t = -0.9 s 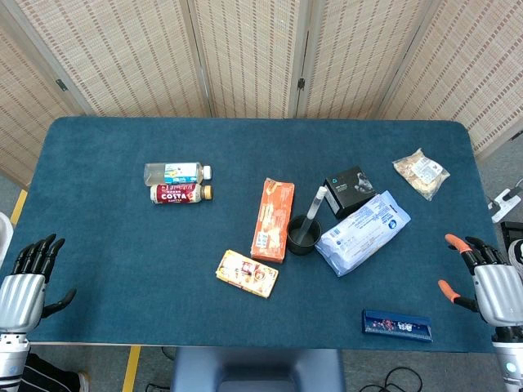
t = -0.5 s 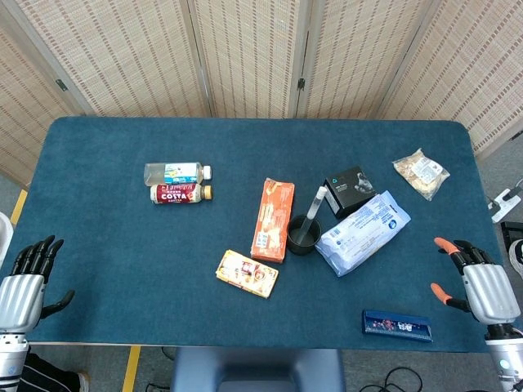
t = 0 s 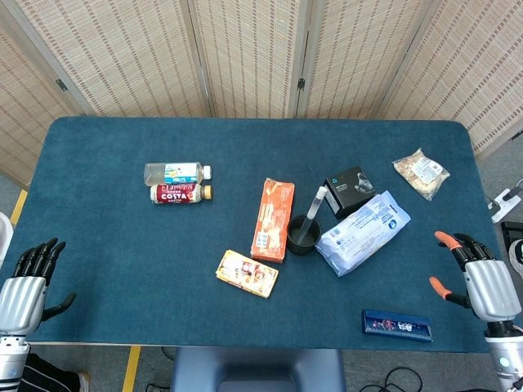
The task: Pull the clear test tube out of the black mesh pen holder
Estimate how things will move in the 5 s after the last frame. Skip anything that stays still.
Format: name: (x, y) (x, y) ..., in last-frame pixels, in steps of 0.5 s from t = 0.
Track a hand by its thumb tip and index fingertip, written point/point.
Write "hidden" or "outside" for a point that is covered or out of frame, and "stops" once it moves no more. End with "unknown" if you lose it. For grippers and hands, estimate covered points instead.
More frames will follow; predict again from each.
clear test tube with white cap: (311, 215) (311, 215) (311, 215) (311, 215) (305, 214) (291, 233) stops
left robot hand: (75, 293)/(65, 243) (74, 296)/(64, 245) (73, 297)/(63, 246) (73, 296)/(63, 245) (73, 296)/(62, 246) (69, 297)/(59, 247) (67, 298)/(55, 248) (66, 299)/(53, 248) stops
right robot hand: (431, 278)/(436, 234) (393, 256)/(392, 217) (354, 237)/(352, 196) (319, 223)/(325, 175) (296, 216)/(302, 169) (283, 241)/(276, 186) (292, 240)/(281, 201) (303, 246)/(291, 219) (302, 247)/(291, 226) (296, 245)/(288, 225) (293, 243)/(286, 224)

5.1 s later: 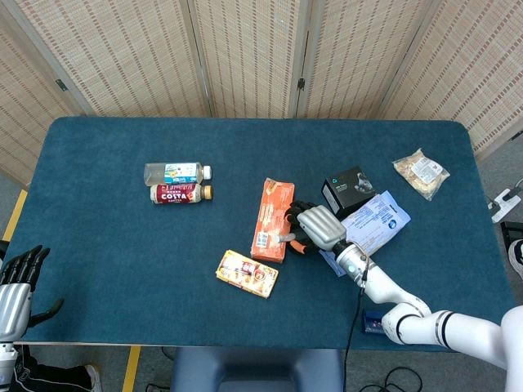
clear test tube with white cap: (291, 237) (297, 232) (317, 217) (348, 212) (347, 218) (351, 216) (348, 218) (350, 217) (348, 215) (333, 214) (311, 214)
left robot hand: (63, 299)/(49, 248) (63, 299)/(48, 249) (67, 298)/(53, 247) (72, 297)/(60, 246) stops
right robot hand: (292, 243)/(286, 224) (291, 233)/(291, 219) (320, 221)/(318, 207) (351, 218)/(347, 204) (348, 224)/(346, 211) (354, 222)/(351, 209) (349, 224)/(347, 211) (351, 223)/(350, 210) (350, 222)/(348, 208) (336, 219)/(334, 206) (314, 219)/(312, 206)

